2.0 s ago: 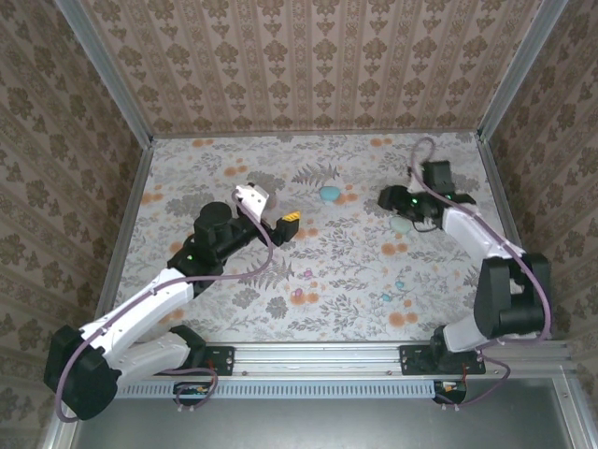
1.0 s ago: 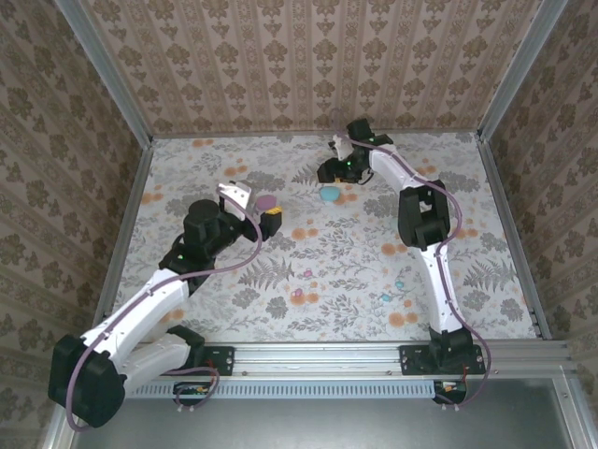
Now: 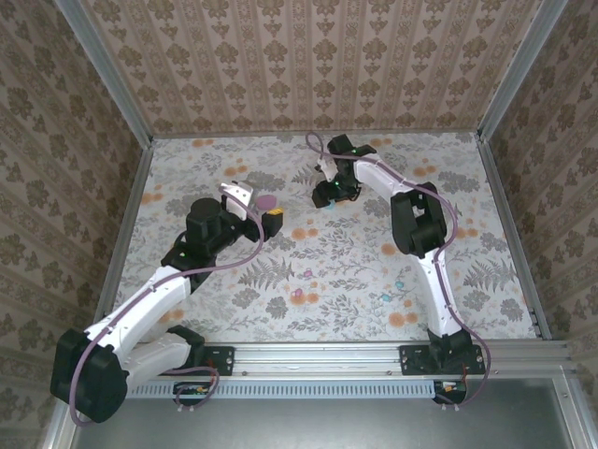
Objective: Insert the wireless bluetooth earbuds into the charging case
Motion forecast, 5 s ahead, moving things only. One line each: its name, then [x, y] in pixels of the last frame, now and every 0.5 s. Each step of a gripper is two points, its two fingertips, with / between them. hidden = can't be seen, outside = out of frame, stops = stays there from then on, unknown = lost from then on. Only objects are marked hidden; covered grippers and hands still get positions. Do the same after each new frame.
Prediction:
robot's left gripper: [254, 194]/[280, 209] [253, 194]/[280, 208] [262, 183]/[283, 186] [310, 196]/[326, 201] [321, 203]/[328, 205] [320, 196]/[323, 195] [321, 194]/[324, 191] [321, 194]/[324, 191] [300, 194]/[314, 214] [311, 199]/[319, 224] [314, 203]/[318, 220]
robot's right gripper: [319, 205]/[334, 201] [324, 208]/[333, 204] [326, 202]/[335, 192] [322, 218]/[330, 205] [321, 217]/[329, 204] [327, 225]/[338, 205] [324, 212]/[334, 193] [325, 206]/[332, 193] [327, 205]/[330, 193] [323, 214]/[324, 202] [323, 217]/[323, 204]

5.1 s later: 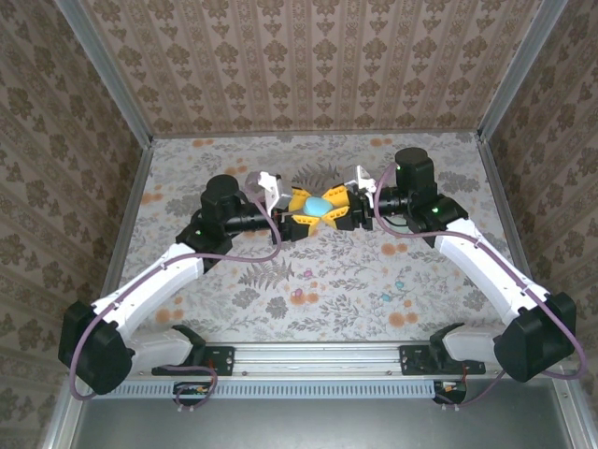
blue charging case: [318, 206] [318, 206] [318, 202] [317, 199] [317, 199] [315, 197] [312, 194] stops
blue earbud: [400, 284] [400, 284] [400, 284] [400, 284] [400, 284] [400, 284] [400, 284] [400, 284] [400, 284] [395, 281] [389, 277]
robot's left gripper: [315, 202]/[319, 220] [316, 206]/[318, 218] [315, 202]/[318, 213] [314, 199]/[317, 210] [314, 200]/[317, 211] [312, 200]/[316, 210] [305, 197]/[311, 206] stops
robot's right gripper: [322, 216]/[322, 203] [323, 216]/[322, 203] [326, 213]/[329, 194] [325, 209]/[330, 191] [326, 200]/[331, 183] [327, 180]/[337, 168] [399, 211]/[412, 218] [400, 271]/[413, 282] [390, 276]/[403, 286] [385, 278]/[398, 285] [379, 271]/[393, 276]

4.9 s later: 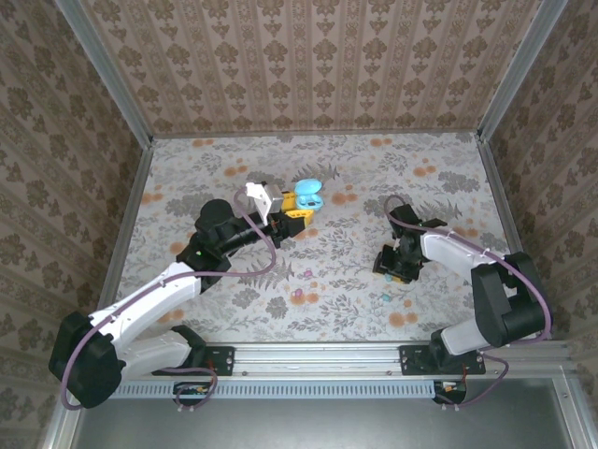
blue earbud: [389, 277] [389, 277] [383, 275] [378, 270] [379, 268] [379, 268] [379, 268] [380, 269] [383, 263] [385, 268] [380, 244]
robot's right gripper: [379, 273]/[393, 278] [379, 272]/[393, 277] [372, 275]/[386, 280] [361, 263]/[375, 268] [369, 252]/[382, 255] [370, 263]/[382, 263] [373, 268]/[382, 267] [375, 267]/[382, 267] [380, 259]/[385, 259] [382, 266]/[388, 267] [381, 252]/[387, 253]

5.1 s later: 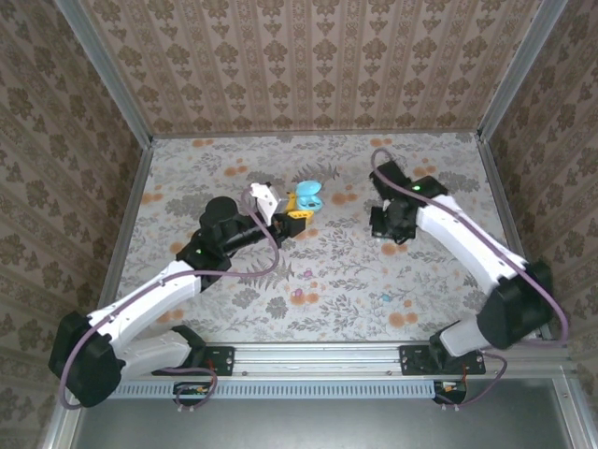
blue charging case: [309, 195] [317, 201] [320, 201] [321, 202] [321, 201] [321, 200] [317, 199] [311, 197] stops
blue earbud: [378, 239] hidden hidden hidden hidden hidden hidden [317, 205] stops
robot's left gripper: [305, 202]/[311, 211] [314, 207]/[320, 216] [316, 207]/[321, 216] [317, 207]/[322, 217] [316, 207]/[321, 216] [316, 206]/[321, 216] [313, 202]/[318, 212] [306, 201]/[312, 211] stops
robot's right gripper: [380, 234]/[385, 234] [349, 206]/[354, 205] [335, 200]/[340, 198] [328, 201]/[333, 199] [326, 203]/[332, 200] [322, 205]/[330, 201] [342, 206]/[357, 203] [386, 282]/[400, 288] [377, 295]/[391, 304] [373, 295]/[387, 304] [372, 287]/[384, 294]

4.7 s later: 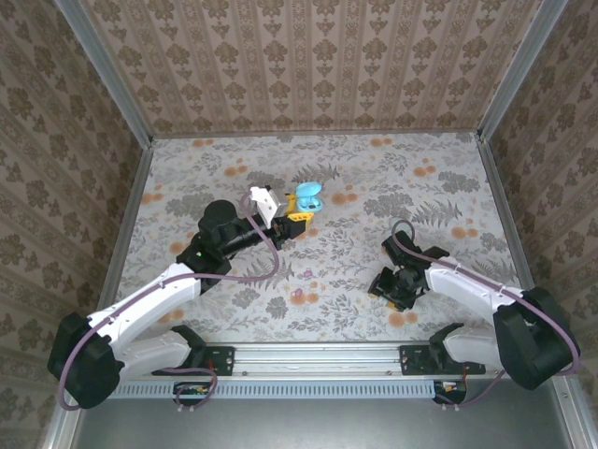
blue earbud: [383, 297] [379, 293] [378, 293] [379, 296] [380, 296] [380, 297] hidden hidden [329, 208] [313, 210] [312, 210]
robot's right gripper: [373, 295]/[387, 304] [371, 286]/[383, 292] [371, 289]/[382, 292] [374, 293]/[384, 294] [376, 295]/[384, 295] [377, 295]/[385, 295] [378, 294]/[383, 294] [357, 249]/[362, 250] [328, 200]/[331, 202] [311, 203]/[315, 205] [309, 205]/[313, 206]

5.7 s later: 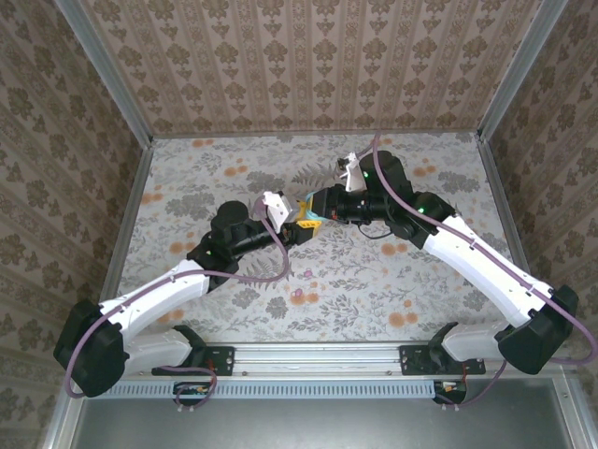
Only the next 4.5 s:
blue charging case: [318, 206] [318, 206] [318, 205] [318, 204] [318, 203] [318, 205] [319, 208] [318, 204] [327, 200] [338, 196]
robot's left gripper: [313, 211]/[319, 221] [313, 210]/[319, 220] [313, 209]/[319, 219] [313, 208]/[319, 218] [313, 208]/[319, 218] [314, 210]/[320, 220] [313, 208]/[319, 218] [313, 204]/[319, 214] [313, 200]/[320, 210] [306, 198]/[321, 221]
robot's right gripper: [308, 206]/[313, 207] [309, 206]/[314, 208] [309, 205]/[318, 207] [311, 201]/[320, 204] [335, 179]/[345, 184] [315, 181]/[327, 188] [319, 199]/[331, 206] [314, 199]/[319, 210] [314, 197]/[315, 204] [337, 191]/[339, 197]

